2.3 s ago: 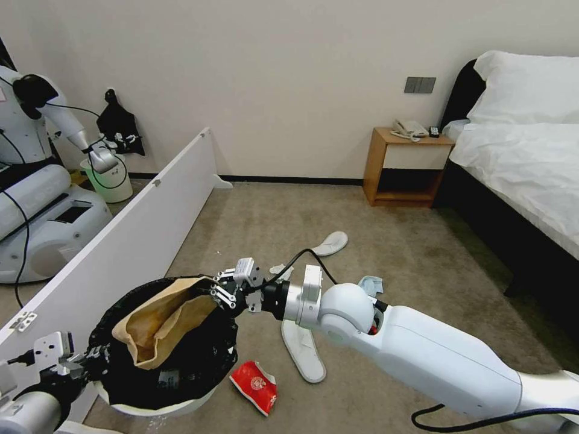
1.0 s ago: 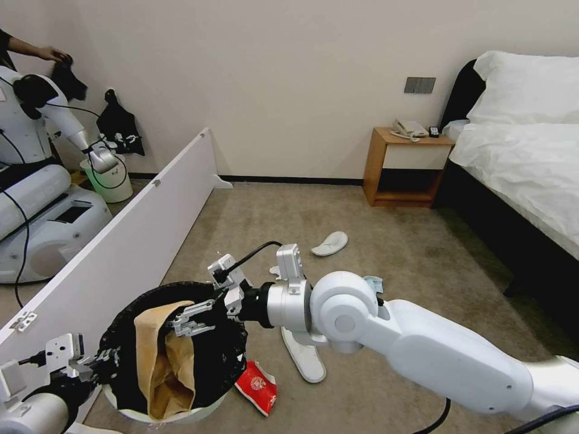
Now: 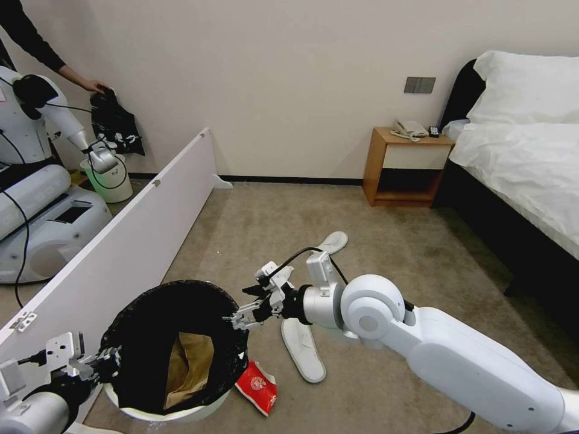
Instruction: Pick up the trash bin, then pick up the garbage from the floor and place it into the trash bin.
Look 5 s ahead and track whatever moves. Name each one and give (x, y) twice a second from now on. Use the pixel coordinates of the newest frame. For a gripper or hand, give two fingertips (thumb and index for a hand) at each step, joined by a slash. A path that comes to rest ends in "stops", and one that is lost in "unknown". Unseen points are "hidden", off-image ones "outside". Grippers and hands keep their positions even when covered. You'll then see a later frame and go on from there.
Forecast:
white trash bin with black liner: (174, 352) (157, 351) (143, 351) (146, 351) (151, 352) (152, 356) stops
brown paper bag: (188, 369) (172, 368) (158, 368) (161, 369) (166, 370) (168, 374) stops
human hand: (103, 93)/(109, 89) (98, 100)/(104, 96) (94, 105)/(100, 101) outside outside outside outside outside outside outside outside
robot's left gripper: (121, 345)/(123, 344) (103, 345)/(105, 345) (86, 347)/(87, 347) (90, 348)/(92, 348) (96, 350)/(97, 349) (96, 352)/(98, 351) stops
robot's right gripper: (247, 292)/(216, 316) (278, 255)/(247, 269) (312, 262)/(282, 270) (304, 304)/(276, 318) (287, 327)/(260, 342) (283, 347)/(255, 363) (287, 354)/(260, 368) (285, 357)/(258, 371) (285, 362)/(259, 376) (279, 369)/(264, 377) (273, 373)/(273, 373)

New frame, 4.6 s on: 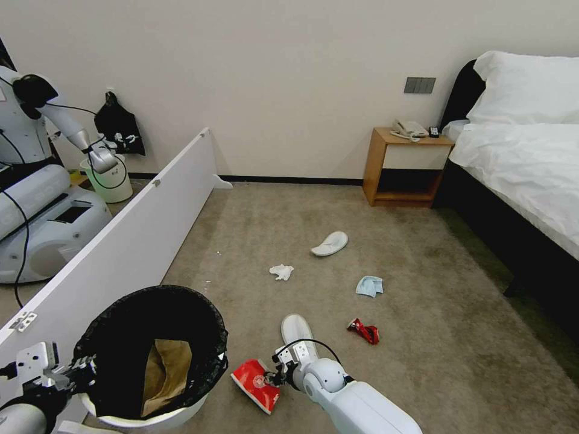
white trash bin with black liner: (151, 357) (152, 358) (156, 361) (163, 363) (170, 365) (171, 364) (171, 362) (170, 361) (169, 356) (169, 351) (167, 346)
brown paper bag: (166, 375) (167, 376) (170, 378) (176, 380) (182, 381) (183, 380) (183, 378) (183, 376) (183, 372) (183, 368) (183, 363)
red paper bag: (256, 385) (261, 378) (267, 342) (217, 278) (167, 215) (159, 231) (161, 268) (163, 304) (161, 324) (160, 344) (157, 359)
robot's left gripper: (95, 354)/(96, 353) (96, 355)/(97, 354) (100, 356)/(101, 355) (116, 353)/(117, 352) (119, 357)/(120, 356) (118, 355)/(120, 354) (116, 352)/(118, 351) (117, 350)/(119, 349) (118, 348)/(119, 347) (118, 346)/(119, 346) (114, 340)/(115, 339)
robot's right gripper: (278, 370)/(266, 377) (273, 373)/(272, 373) (278, 340)/(278, 340) (297, 263)/(297, 263) (209, 206)/(209, 206) (121, 223)/(121, 223) (171, 264)/(171, 264) (191, 294)/(191, 294) (183, 306)/(174, 325) (198, 275)/(176, 322) (282, 216)/(251, 243)

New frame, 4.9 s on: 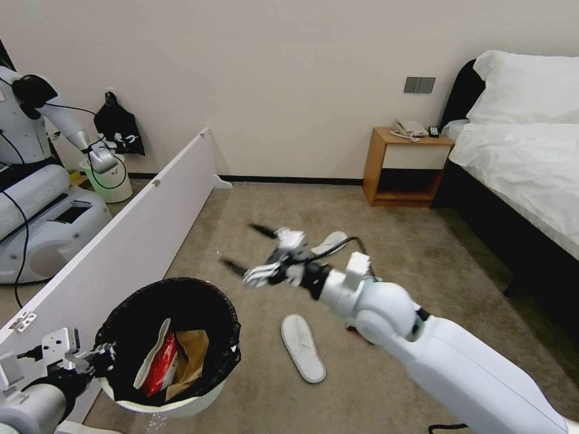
white trash bin with black liner: (168, 347) (163, 344) (161, 340) (160, 336) (162, 335) (163, 335) (163, 335) (162, 337) (161, 344) (160, 350) (158, 354)
brown paper bag: (184, 364) (179, 360) (178, 357) (176, 354) (178, 353) (179, 352) (179, 352) (179, 354) (178, 360) (177, 367) (175, 370)
red paper bag: (158, 360) (153, 356) (153, 353) (153, 350) (154, 349) (156, 348) (156, 348) (155, 351) (153, 357) (151, 364) (148, 368)
white slipper: (303, 348) (303, 348) (303, 349) (302, 351) (303, 358) (303, 365) (304, 374) (304, 381) (304, 388) (305, 394) (305, 395)
crushed red can: (364, 331) (364, 331) (364, 332) (364, 333) (365, 339) (367, 346) (369, 354) (370, 360) (372, 366) (373, 371) (373, 373)
black cloth: (115, 119) (115, 119) (114, 120) (114, 121) (111, 122) (109, 122) (106, 123) (104, 124) (102, 125) stops
robot's left gripper: (116, 342)/(117, 341) (111, 339)/(112, 338) (106, 334)/(108, 333) (110, 334)/(111, 333) (112, 332)/(113, 332) (111, 332)/(113, 331) (111, 332)/(112, 331) (112, 333)/(113, 332) (112, 334)/(114, 333) (108, 347)/(109, 346) (105, 352)/(107, 352)
robot's right gripper: (256, 226)/(226, 259) (355, 252)/(322, 264) (411, 325)/(373, 330) (427, 376)/(386, 378) (426, 375)/(385, 378) (426, 376)/(385, 379) (424, 379)/(384, 383) (421, 381)/(381, 385) (412, 381)/(373, 388) (361, 360)/(328, 368) (324, 375)/(293, 384)

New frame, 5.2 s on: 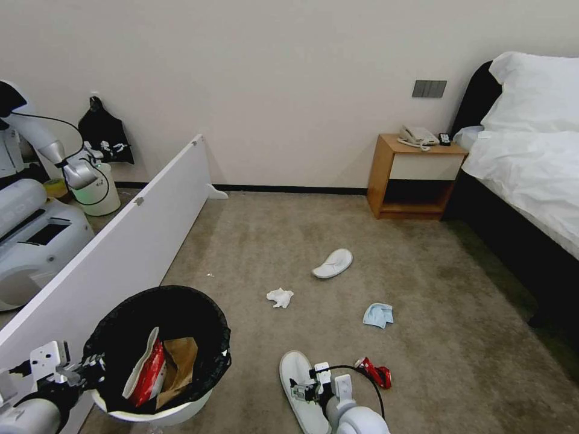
white trash bin with black liner: (157, 355) (157, 355) (158, 355) (158, 355) (159, 355) (166, 358) (177, 362) (187, 366) (191, 364) (191, 359) (191, 357)
brown paper bag: (174, 371) (174, 371) (174, 371) (175, 371) (176, 371) (183, 373) (193, 377) (203, 380) (207, 379) stops
red paper bag: (147, 369) (147, 368) (147, 368) (148, 368) (149, 368) (156, 370) (167, 373) (178, 376) (181, 375) (181, 371) (181, 370)
white slipper: (305, 395) (305, 395) (305, 393) (305, 390) (306, 386) (274, 350) (222, 292) (169, 234) (151, 254) (176, 295) (186, 317)
robot's left gripper: (104, 353)/(106, 352) (104, 353)/(105, 352) (104, 352)/(105, 351) (103, 352)/(105, 351) (104, 351)/(105, 351) (118, 351)/(120, 351) (142, 354)/(143, 353) (141, 356)/(142, 356) (141, 355)/(142, 354) (139, 352)/(140, 351) (140, 349)/(141, 348)
robot's right gripper: (323, 374)/(292, 383) (325, 375)/(294, 381) (317, 374)/(294, 378) (308, 378)/(302, 379) (306, 380)/(306, 380) (321, 315)/(321, 315) (311, 235)/(311, 235) (202, 190)/(202, 190) (164, 261)/(164, 261) (193, 293)/(193, 293) (202, 300)/(198, 305)

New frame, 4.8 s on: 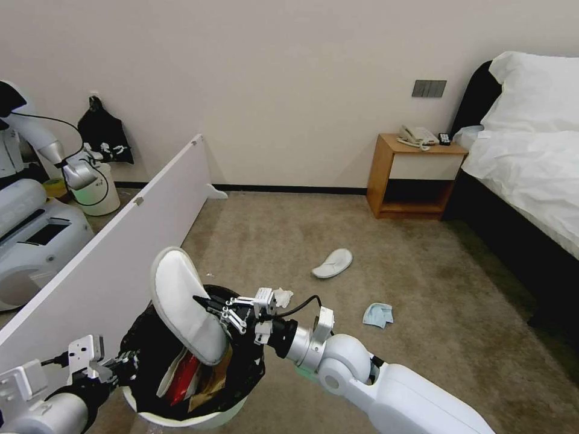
white slipper: (188, 306) (183, 333) (181, 338) stops
robot's right gripper: (199, 301)/(199, 301) (204, 300)/(192, 318) (224, 275)/(197, 311) (313, 240)/(285, 257) (383, 275)/(352, 287) (408, 316)/(380, 332) (417, 333)/(391, 351) (400, 350)/(375, 367) (381, 361)/(359, 381) (380, 362)/(358, 380) (376, 363)/(364, 374)

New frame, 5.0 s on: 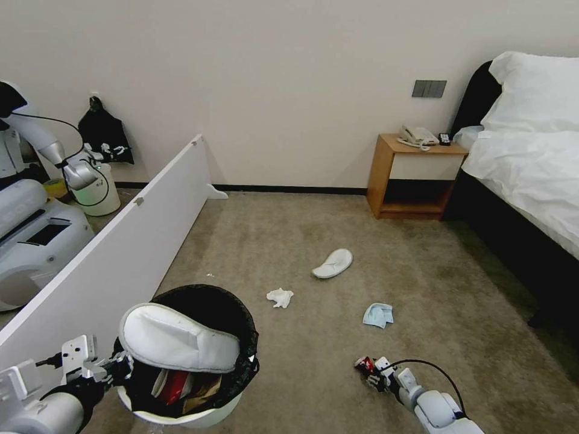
white trash bin with black liner: (186, 355) (188, 355) (189, 358) (191, 363) (193, 365) (192, 362) (192, 359) (194, 359) (197, 364) (193, 359) (185, 351)
brown paper bag: (201, 376) (202, 376) (203, 379) (205, 384) (206, 386) (206, 383) (206, 380) (209, 380) (212, 384) (208, 380) (200, 372)
red paper bag: (175, 368) (176, 368) (176, 371) (179, 376) (180, 378) (180, 375) (181, 371) (184, 373) (188, 379) (183, 375) (176, 365)
white slipper: (178, 339) (179, 338) (180, 340) (182, 345) (184, 347) (184, 345) (183, 342) (186, 346) (189, 353) (185, 349) (179, 342)
crushed red can: (373, 373) (380, 358) (378, 315) (313, 248) (199, 232) (184, 278) (208, 308) (231, 337) (241, 353) (237, 350) (229, 344)
robot's left gripper: (134, 349)/(135, 349) (134, 350)/(135, 349) (136, 350)/(137, 349) (139, 356)/(141, 355) (140, 356)/(141, 355) (140, 355)/(141, 355) (139, 351)/(141, 350) (141, 351)/(143, 350) (145, 354)/(147, 353) (144, 353)/(146, 353) (135, 344)/(136, 343)
robot's right gripper: (376, 363)/(364, 374) (379, 370)/(374, 375) (382, 315)/(377, 318) (309, 240)/(303, 245) (176, 216)/(169, 225) (161, 249)/(154, 258) (204, 296)/(199, 305) (210, 300)/(193, 332) (211, 300)/(187, 348) (231, 269)/(204, 308) (422, 273)/(386, 284)

